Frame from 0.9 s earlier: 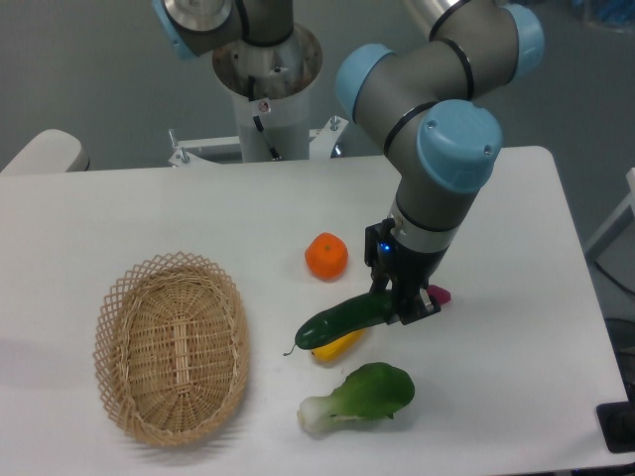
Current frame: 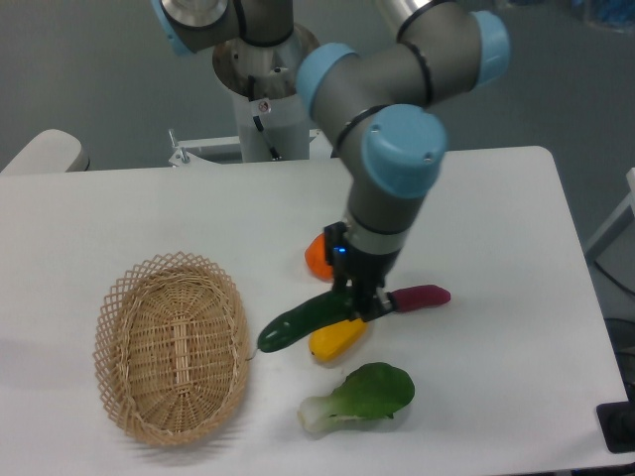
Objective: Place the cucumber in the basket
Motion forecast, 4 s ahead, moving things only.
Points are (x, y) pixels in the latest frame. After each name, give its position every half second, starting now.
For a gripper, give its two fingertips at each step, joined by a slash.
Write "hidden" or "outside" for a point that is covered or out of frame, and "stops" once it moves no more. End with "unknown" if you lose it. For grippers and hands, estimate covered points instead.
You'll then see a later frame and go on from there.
dark green cucumber: (307, 319) (229, 323) (171, 330) (150, 337) (160, 344) stops
gripper: (354, 311)/(348, 301) (277, 298)/(270, 290) (195, 302)/(187, 296) (184, 311)/(174, 304) (194, 321)/(164, 297) (210, 341)/(165, 309) (316, 351)/(267, 315) (397, 335)/(349, 295) (464, 316)/(425, 269)

